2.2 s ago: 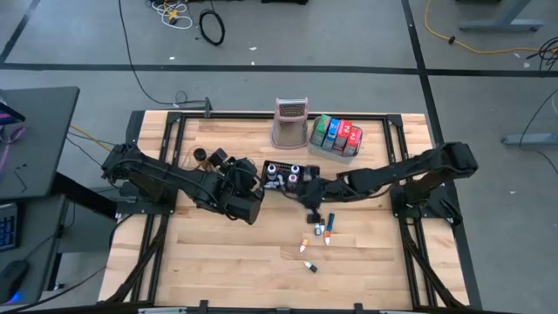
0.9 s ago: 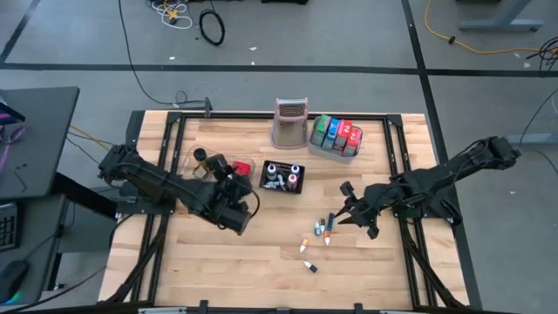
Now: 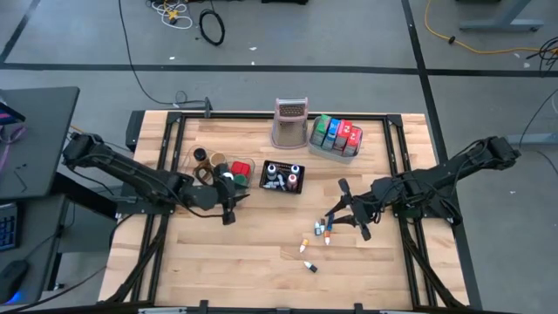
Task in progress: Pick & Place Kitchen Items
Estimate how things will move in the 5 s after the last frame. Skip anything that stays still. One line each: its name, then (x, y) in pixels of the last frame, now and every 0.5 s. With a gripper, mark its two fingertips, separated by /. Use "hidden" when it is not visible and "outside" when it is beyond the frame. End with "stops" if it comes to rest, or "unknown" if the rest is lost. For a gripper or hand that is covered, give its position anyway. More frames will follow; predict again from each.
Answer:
robot's right gripper: (328, 223)/(325, 216) (328, 223)/(325, 216) (328, 223)/(325, 216) (328, 223)/(325, 216) (328, 223)/(325, 216) (322, 210)/(321, 202) (324, 219)/(321, 212) (316, 226)/(312, 212) (316, 226)/(313, 211) (319, 233)/(314, 219) (333, 229)/(328, 216)

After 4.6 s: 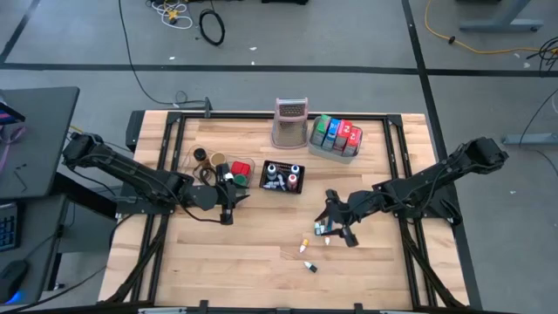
dark tube with blue cap: (330, 222) (330, 222) (330, 222) (330, 223) (330, 223) (318, 202) (293, 188) (271, 184) stops
robot's right gripper: (320, 235)/(315, 221) (334, 230)/(329, 217) (332, 230)/(325, 218) (331, 230)/(326, 221) (330, 229)/(328, 224) (322, 216)/(321, 210) (290, 189)/(291, 182) (266, 186)/(267, 180) (267, 185)/(269, 179) (268, 184)/(270, 175) (274, 206)/(273, 196)

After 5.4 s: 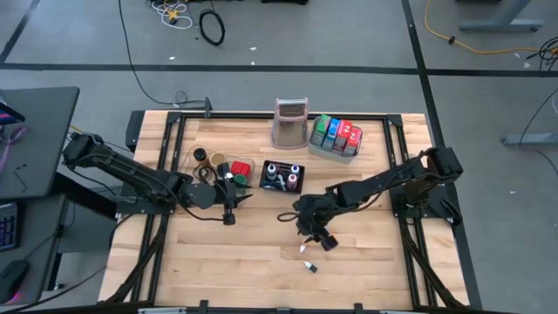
small yellow bottle: (303, 245) (301, 244) (299, 243) (284, 222) (275, 192) (275, 180) stops
robot's right gripper: (304, 242)/(298, 234) (307, 248)/(302, 239) (304, 248)/(298, 239) (290, 230)/(288, 225) (273, 181)/(274, 176) (276, 182)/(278, 172) (274, 199)/(275, 189) (308, 215)/(309, 204) (320, 220)/(326, 212) (318, 227)/(318, 217) (335, 237)/(331, 227)

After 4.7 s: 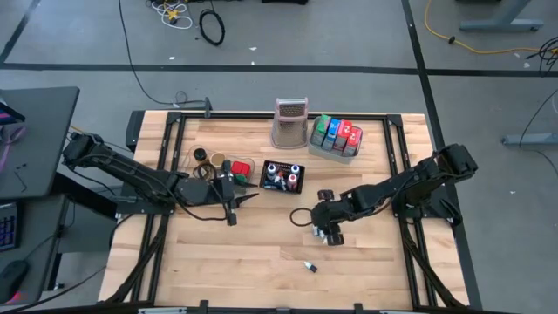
small orange bottle: (327, 237) (327, 237) hidden hidden hidden (297, 212) (276, 184) (280, 181) (283, 184) stops
robot's right gripper: (318, 228)/(317, 218) (338, 241)/(333, 230) (329, 245)/(325, 234) (330, 243)/(326, 235) (323, 241)/(321, 236) (289, 214)/(288, 209) (271, 187)/(271, 182) (272, 182)/(273, 176) (272, 185)/(273, 174) (293, 210)/(291, 199) (322, 230)/(317, 217)

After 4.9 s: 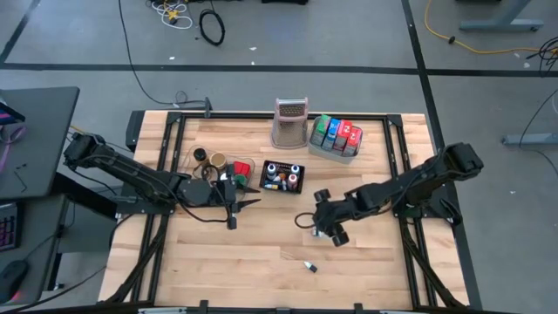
small light blue bottle: (316, 229) (316, 229) (314, 232) (312, 232) (302, 225) (295, 201) (291, 189) stops
small black bottle: (321, 229) (321, 229) (319, 232) (318, 234) (307, 230) (307, 229) (309, 229) (309, 229) (309, 229) (309, 229) hidden
robot's right gripper: (318, 229)/(313, 216) (326, 230)/(319, 218) (324, 236)/(317, 226) (321, 233)/(319, 229) (311, 226)/(309, 222) (295, 190)/(296, 185) (292, 189)/(292, 183) (292, 189)/(293, 180) (298, 212)/(298, 203) (312, 239)/(305, 227) (307, 237)/(302, 221)

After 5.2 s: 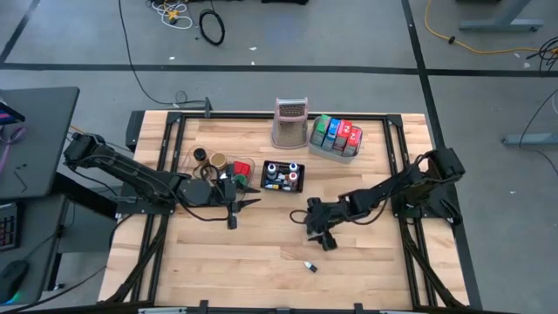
small black bottle: hidden hidden hidden (289, 217) (273, 193) (268, 182) (270, 181) stops
robot's left gripper: (260, 192)/(260, 199) (260, 192)/(260, 199) (260, 192)/(260, 199) (260, 192)/(260, 199) (264, 183)/(266, 190) (261, 173)/(263, 179) stops
robot's right gripper: (308, 240)/(304, 223) (307, 238)/(303, 222) (306, 233)/(304, 227) (285, 223)/(284, 217) (265, 198)/(265, 192) (266, 183)/(267, 178) (269, 180)/(272, 170) (270, 182)/(273, 170) (271, 189)/(272, 178) (293, 226)/(294, 214) (311, 255)/(312, 243)

